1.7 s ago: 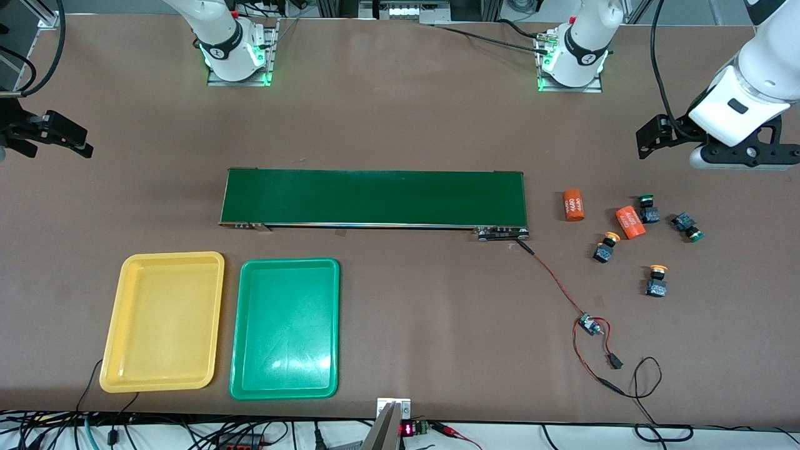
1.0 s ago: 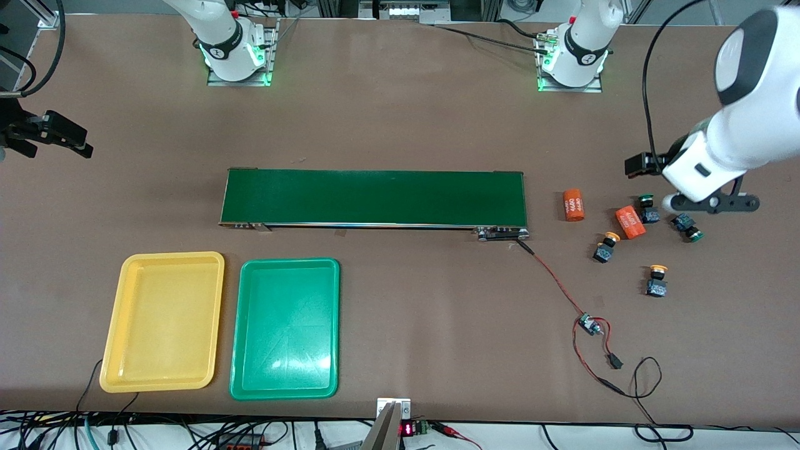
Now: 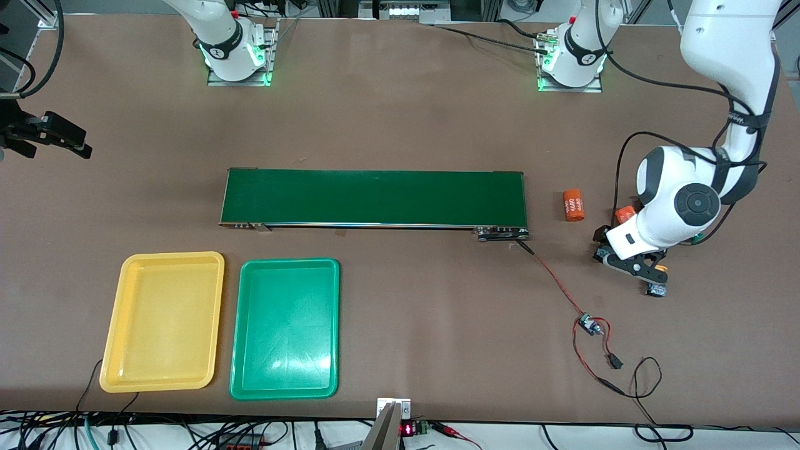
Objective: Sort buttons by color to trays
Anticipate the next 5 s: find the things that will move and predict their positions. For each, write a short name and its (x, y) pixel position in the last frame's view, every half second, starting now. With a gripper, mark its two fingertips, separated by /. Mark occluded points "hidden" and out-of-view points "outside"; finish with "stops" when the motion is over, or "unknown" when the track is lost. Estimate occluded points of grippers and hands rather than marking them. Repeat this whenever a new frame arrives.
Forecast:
yellow-capped push button: (606, 246) (594, 238) (582, 229) hidden hidden (487, 195) (481, 195) (473, 195) (465, 195) (458, 195) (450, 195)
yellow-capped push button: (656, 280) (656, 280) (656, 280) (656, 280) (656, 280) (656, 280) hidden (656, 280) (656, 280) (631, 265) (601, 246)
robot's left gripper: (601, 245)/(634, 256) (594, 248)/(614, 255) (587, 247)/(602, 253) (510, 203)/(525, 202) (485, 197)/(500, 194) (496, 214)/(530, 206) (594, 256)/(635, 255) (647, 285)/(684, 291) (640, 284)/(671, 291) (640, 282)/(654, 286) (607, 258)/(622, 261)

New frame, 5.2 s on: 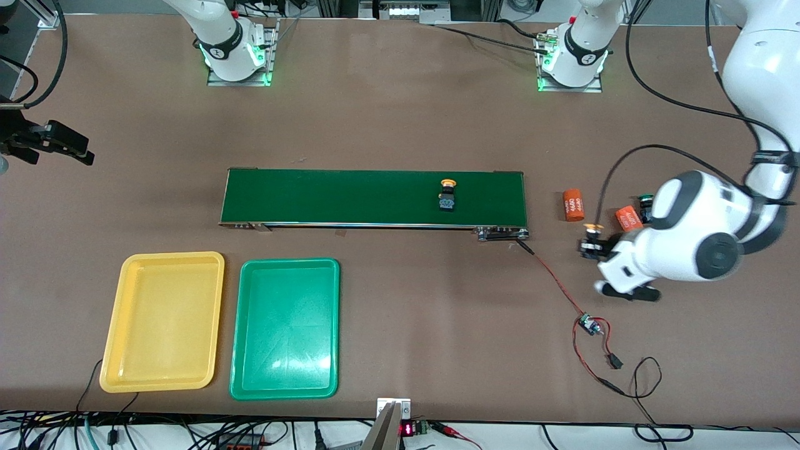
yellow-capped push button: (448, 195) (439, 195) (431, 195) (423, 195) (416, 195) (408, 195) (399, 195) (391, 195) hidden hidden hidden
yellow-capped push button: (591, 240) (518, 209) (494, 200) (489, 201) (481, 201) (474, 201) (465, 201) (458, 201) (450, 201) (443, 201) (435, 201)
orange cylinder: (574, 205) hidden (574, 205) (574, 205) (574, 205) (574, 205) (574, 205) (574, 205) (559, 204) (541, 202) (521, 202)
robot's left gripper: (581, 247)/(596, 249) (513, 217)/(527, 218) (489, 208)/(504, 209) (498, 221)/(533, 220) (565, 222)/(604, 223) (574, 210)/(608, 213) (561, 203)/(593, 205) (561, 213)/(588, 214) (566, 216)/(583, 217) (558, 221)/(575, 216) (520, 215)/(532, 203)
robot's right gripper: (39, 160)/(89, 161) (40, 161)/(90, 162) (52, 170)/(101, 171) (63, 176)/(109, 178) (127, 190)/(169, 186) (177, 203)/(215, 199) (256, 200)/(294, 202) (325, 200)/(361, 204) (348, 197)/(382, 199) (354, 195)/(385, 196) (359, 199)/(374, 200)

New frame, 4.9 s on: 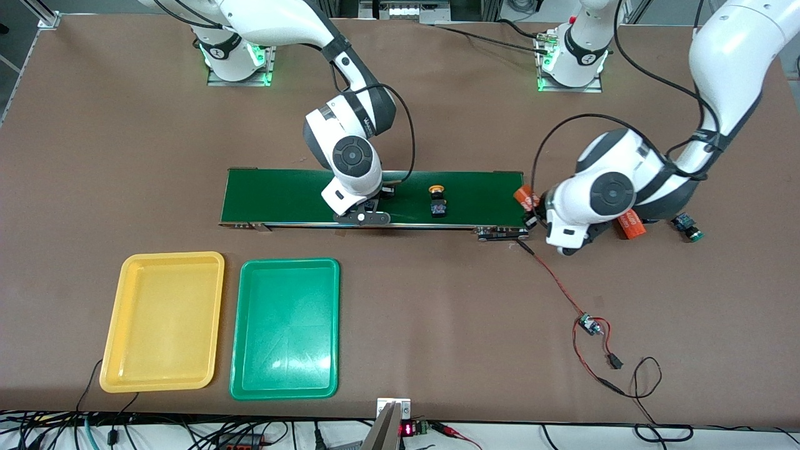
yellow-capped push button: hidden hidden (226, 269) (189, 275) (183, 287) (180, 294) hidden (180, 294) stops
yellow-capped push button: (438, 201) (429, 201) (421, 201) (414, 201) (407, 201) (399, 201) (391, 201) (386, 201) hidden hidden hidden
orange cylinder: (528, 201) (500, 204) (483, 200) (474, 201) (468, 199) (461, 198) (453, 198) (446, 197) (438, 197) (430, 196) (422, 196)
green-capped push button: (686, 226) (686, 226) (686, 226) (686, 226) hidden hidden (686, 226) (687, 229) (690, 236) (693, 243) (604, 231)
robot's left gripper: (528, 215)/(542, 205) (505, 217)/(513, 202) (489, 211)/(494, 193) (522, 234)/(533, 199) (571, 247)/(596, 218) (618, 252)/(654, 236) (680, 251)/(721, 245) (680, 232)/(716, 227) (667, 223)/(688, 219) (682, 240)/(697, 237) (598, 240)/(614, 240)
robot's right gripper: (360, 198)/(375, 199) (341, 224)/(356, 226) (245, 268)/(260, 272) (183, 278)/(198, 278) (165, 297)/(182, 294) (176, 292)/(213, 288) (218, 264)/(256, 262) (297, 216)/(335, 216) (320, 201)/(356, 202) (340, 200)/(374, 204) (342, 207)/(374, 211)

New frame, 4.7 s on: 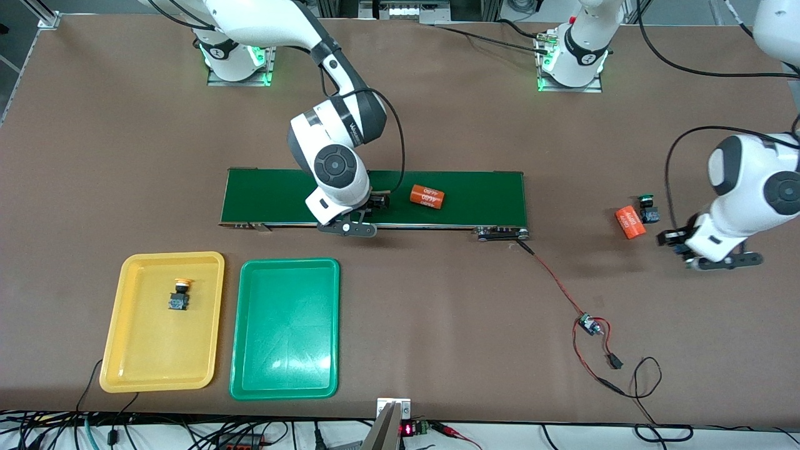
yellow-capped push button: hidden hidden (361, 205) (293, 240) (244, 262) (210, 274) (198, 281) (196, 285) (201, 287) stops
orange cylinder: (426, 196) (420, 196) (413, 196) (406, 196) (398, 196) (391, 196) (384, 196) (376, 195) (369, 195) (362, 195) (353, 195)
orange cylinder: (630, 222) (630, 222) (630, 222) (630, 222) (630, 222) (630, 222) (630, 222) (629, 222) (628, 224) (581, 216) (509, 202)
green-capped push button: (682, 246) (568, 224) (497, 184) (487, 189) (479, 193) (472, 195) (465, 196) (457, 196) (450, 196) (443, 196) (434, 196)
robot's left gripper: (669, 243)/(685, 241) (562, 224)/(578, 225) (496, 184)/(512, 185) (479, 187)/(496, 188) (480, 198)/(514, 198) (565, 229)/(599, 220) (622, 230)/(652, 219) (614, 225)/(640, 216) (621, 227)/(636, 221) (569, 217)/(584, 206) (499, 207)/(509, 192)
robot's right gripper: (340, 203)/(374, 207) (345, 208)/(369, 211) (348, 216)/(363, 219) (280, 256)/(295, 261) (208, 279)/(224, 281) (194, 290)/(210, 289) (186, 293)/(202, 292) (179, 298)/(195, 296) (189, 299)/(221, 296) (175, 292)/(212, 289) (169, 285)/(209, 281)

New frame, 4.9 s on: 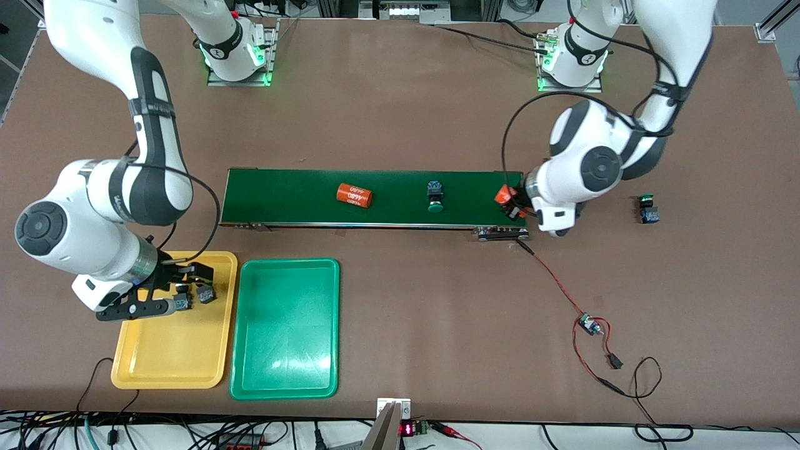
orange cylinder: (354, 195) (346, 195) (340, 195) (333, 195) (324, 194) (316, 193) (308, 193) (299, 192) (291, 192) hidden (276, 193)
orange cylinder: (511, 202) (491, 201) (485, 200) (479, 198) (470, 198) (462, 198) (454, 198) (446, 197) (438, 197) (430, 196) (422, 196)
green-capped push button: (435, 196) (428, 196) (420, 196) (412, 196) (404, 196) (396, 196) hidden hidden hidden (329, 237) (275, 275)
green-capped push button: (648, 209) (648, 209) hidden hidden (648, 209) (648, 209) (648, 209) (629, 208) (606, 207) (561, 204) (527, 200)
robot's left gripper: (505, 207)/(515, 192) (484, 207)/(491, 190) (497, 231)/(506, 198) (560, 247)/(578, 218) (611, 240)/(642, 227) (637, 215)/(671, 215) (634, 213)/(665, 215) (636, 212)/(651, 213) (626, 212)/(640, 211) (556, 209)/(569, 201) (520, 206)/(533, 199)
robot's right gripper: (168, 287)/(207, 283) (221, 261)/(261, 258) (272, 240)/(313, 234) (295, 225)/(335, 225) (339, 194)/(377, 198) (363, 187)/(398, 189) (364, 186)/(398, 185) (366, 196)/(394, 195) (370, 201)/(385, 201) (323, 234)/(339, 236) (268, 277)/(284, 279)

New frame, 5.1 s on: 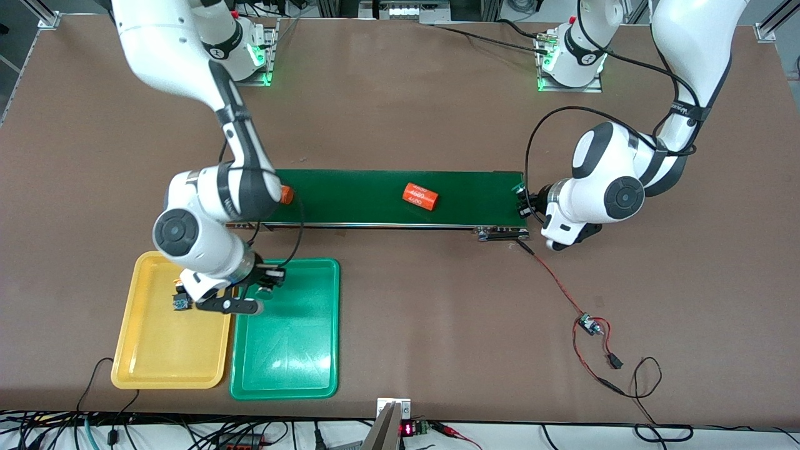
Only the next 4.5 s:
orange cylinder: (276, 193) (268, 193) (259, 192) (251, 192) (243, 191) (234, 191) (225, 191) (209, 191) (196, 186) (199, 181)
orange cylinder: (420, 196) (411, 196) (403, 196) (396, 195) (388, 195) (380, 195) (371, 195) (364, 195) (357, 194) (349, 194)
green-capped push button: (266, 281) (259, 297) stops
green-capped push button: (522, 200) (491, 194) (481, 195) (471, 196) (461, 197) (453, 198) (445, 198) (437, 197) (429, 196) (422, 196)
robot's left gripper: (519, 206)/(532, 200) (486, 200)/(500, 198) (471, 205)/(497, 203) (511, 212)/(548, 211) (599, 193)/(645, 197) (649, 169)/(703, 172) (664, 166)/(717, 168) (665, 164)/(719, 169) (658, 161)/(712, 167) (668, 162)/(722, 166)
robot's right gripper: (259, 283)/(276, 284) (248, 302)/(263, 301) (245, 304)/(273, 302) (223, 271)/(260, 271) (129, 236)/(173, 239) (58, 205)/(108, 210) (36, 189)/(85, 194) (48, 184)/(96, 187) (65, 184)/(113, 185) (163, 193)/(210, 189)

